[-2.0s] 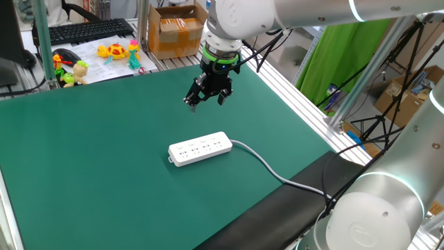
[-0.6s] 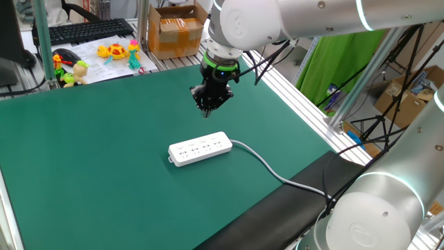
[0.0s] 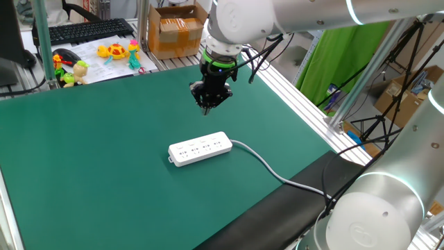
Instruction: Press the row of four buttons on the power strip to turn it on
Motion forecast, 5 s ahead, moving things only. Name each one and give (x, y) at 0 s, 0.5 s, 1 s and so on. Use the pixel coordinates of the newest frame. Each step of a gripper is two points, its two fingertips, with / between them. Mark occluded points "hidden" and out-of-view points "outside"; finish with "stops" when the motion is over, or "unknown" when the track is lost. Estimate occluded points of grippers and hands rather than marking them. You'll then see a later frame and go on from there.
gripper: (204, 113)/(204, 113) (211, 112)/(211, 112) (219, 114)/(219, 114) (217, 121)/(222, 124) (208, 119)/(217, 126) (205, 121)/(215, 127) (204, 125)/(213, 131) (203, 127)/(213, 133) stops

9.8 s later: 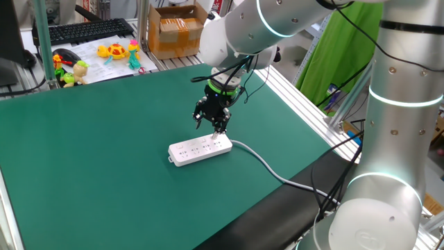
gripper: (198, 129)/(212, 137) (197, 129)/(211, 137) (193, 129)/(208, 137) (192, 132)/(205, 141) (190, 133)/(204, 142) (188, 132)/(202, 141) (187, 131)/(201, 140) (187, 131)/(201, 139) (186, 131)/(200, 140) (183, 132)/(197, 141) (180, 134)/(194, 143)

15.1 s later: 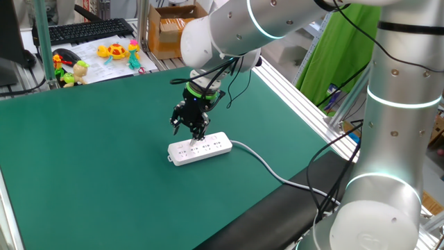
gripper: (175, 135)/(189, 144) (175, 134)/(189, 144) (175, 134)/(189, 144) (175, 135)/(190, 144) (175, 135)/(190, 144) (172, 138)/(187, 147) (168, 139)/(182, 149) (167, 137)/(181, 148) (165, 136)/(179, 146) (160, 133)/(175, 143) (159, 135)/(174, 145)

